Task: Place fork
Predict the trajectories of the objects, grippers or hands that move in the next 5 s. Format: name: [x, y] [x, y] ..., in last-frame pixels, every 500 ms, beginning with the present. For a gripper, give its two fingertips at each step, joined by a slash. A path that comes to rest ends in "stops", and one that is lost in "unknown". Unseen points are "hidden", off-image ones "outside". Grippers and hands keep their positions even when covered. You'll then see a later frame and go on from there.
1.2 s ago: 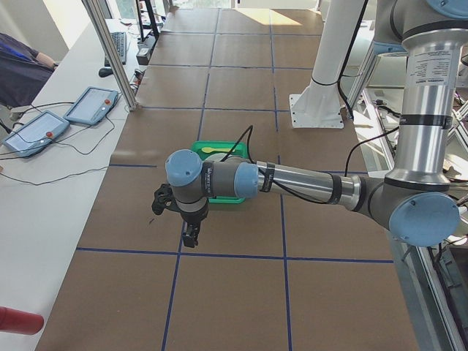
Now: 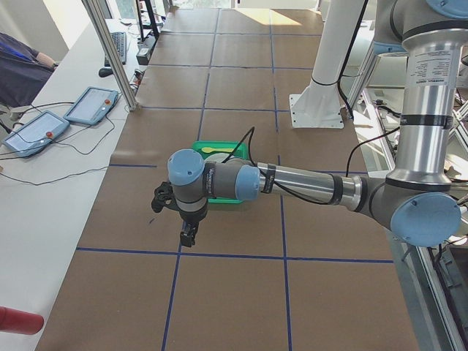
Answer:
black gripper: [186, 246]/[191, 243] [183, 221]/[188, 219] [184, 207]/[189, 205] [197, 196]/[201, 193] [212, 184]/[215, 181] [218, 182]/[221, 178] stops

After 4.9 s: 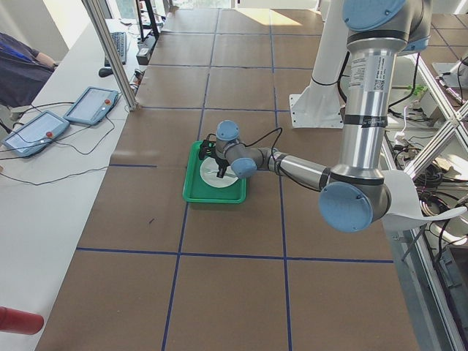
pale green plastic fork: [222, 173] [218, 180] [214, 186] [211, 192] [211, 195] [211, 196] [211, 196] hidden hidden hidden hidden
black gripper: [219, 177]/[221, 175] [218, 184]/[218, 182] [216, 191]/[216, 189] [214, 197]/[214, 195] [214, 199]/[214, 196] [212, 205]/[213, 201] [208, 223]/[209, 218] [201, 250]/[203, 246] [199, 266]/[202, 262] stops

